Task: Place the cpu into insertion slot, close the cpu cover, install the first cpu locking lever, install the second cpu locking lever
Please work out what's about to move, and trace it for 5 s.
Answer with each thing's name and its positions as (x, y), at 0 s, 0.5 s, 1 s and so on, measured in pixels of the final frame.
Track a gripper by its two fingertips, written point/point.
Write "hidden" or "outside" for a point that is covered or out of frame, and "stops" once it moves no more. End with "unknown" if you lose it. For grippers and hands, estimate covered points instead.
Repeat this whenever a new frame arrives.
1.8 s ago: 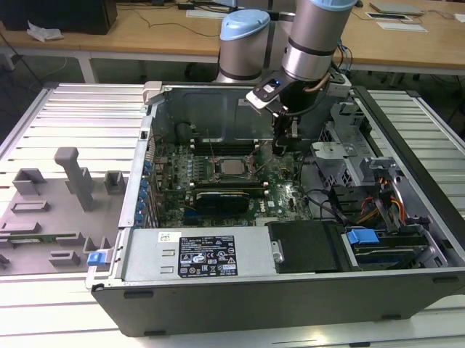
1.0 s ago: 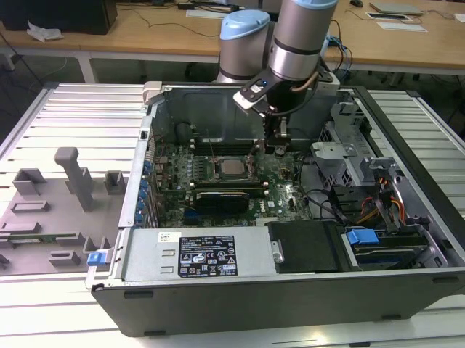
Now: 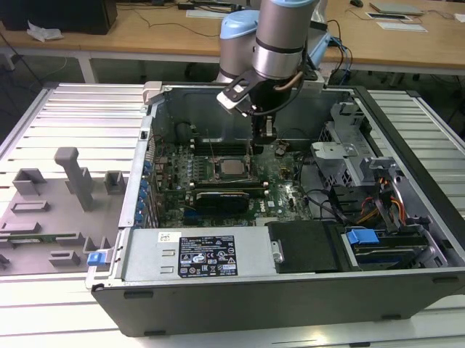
metal CPU socket cover: (247, 157) (238, 164) (234, 167) stops
gripper: (257, 152)/(257, 152) (255, 152)/(255, 152) (248, 153)/(248, 153) (239, 156)/(239, 155) (236, 158)/(236, 157) stops

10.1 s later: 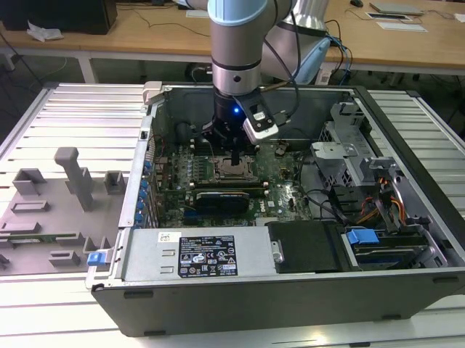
gripper: (236, 162)/(236, 162) (232, 164)/(231, 164) (225, 165)/(225, 165) (223, 166)/(223, 166) (221, 167)/(220, 167) (220, 167)/(220, 167) (220, 166)/(220, 166) (224, 165)/(224, 165) (232, 165)/(232, 165) (233, 160)/(232, 160) (233, 156)/(233, 156)

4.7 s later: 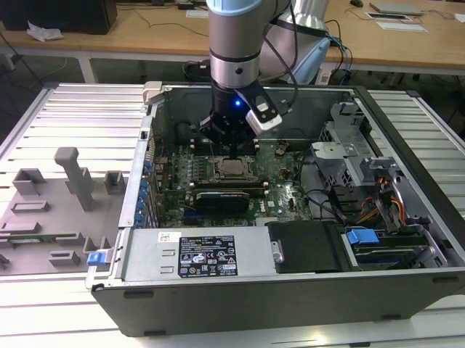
gripper: (233, 158)/(233, 158) (233, 156)/(233, 156) (233, 156)/(233, 156) (233, 156)/(233, 156) (233, 155)/(233, 155) (231, 155)/(230, 155) (220, 155)/(219, 155) (212, 154)/(211, 154) (205, 153)/(205, 153) (204, 149)/(203, 149) (204, 145)/(203, 145)

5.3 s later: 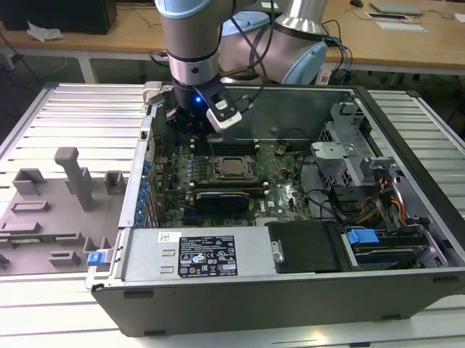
thin metal CPU locking lever: (211, 144) (215, 145) (220, 146) (223, 147) (225, 148) (228, 149) stops
gripper: (204, 145)/(204, 145) (208, 145)/(208, 145) (215, 146)/(215, 146) (222, 147)/(221, 147) (224, 148)/(224, 148) (228, 148)/(228, 148) (230, 146)/(230, 146) (231, 142)/(230, 142) (231, 142)/(231, 143) (233, 146)/(232, 146) (234, 147)/(234, 147)

